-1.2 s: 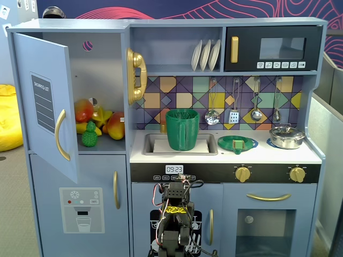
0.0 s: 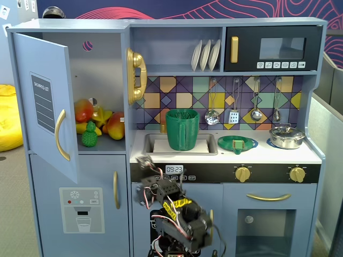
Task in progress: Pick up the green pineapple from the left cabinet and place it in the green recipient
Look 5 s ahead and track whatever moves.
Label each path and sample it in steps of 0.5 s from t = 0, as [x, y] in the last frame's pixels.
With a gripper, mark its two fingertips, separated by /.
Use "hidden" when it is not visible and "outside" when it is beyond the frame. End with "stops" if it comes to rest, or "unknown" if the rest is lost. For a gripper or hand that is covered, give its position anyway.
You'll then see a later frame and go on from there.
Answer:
green toy pineapple: [89, 135] [89, 135] [89, 135] [89, 135] [87, 134] [90, 133] [91, 133] [100, 135] hidden hidden hidden
gripper: [144, 198]/[144, 198] [115, 150]/[112, 141] [103, 136]/[102, 126] [97, 132]/[96, 119] [95, 131]/[93, 117] [96, 126]/[95, 114] [91, 130]/[90, 126] [102, 127]/[99, 125] [159, 114]/[156, 110] [182, 99]/[182, 95] [188, 95]/[187, 87]

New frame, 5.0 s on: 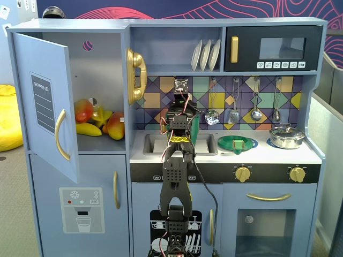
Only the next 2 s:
gripper: [188, 95]/[187, 87] [185, 99]/[184, 91] [183, 153]/[183, 151] [178, 218]/[178, 218] [183, 229]/[183, 229]

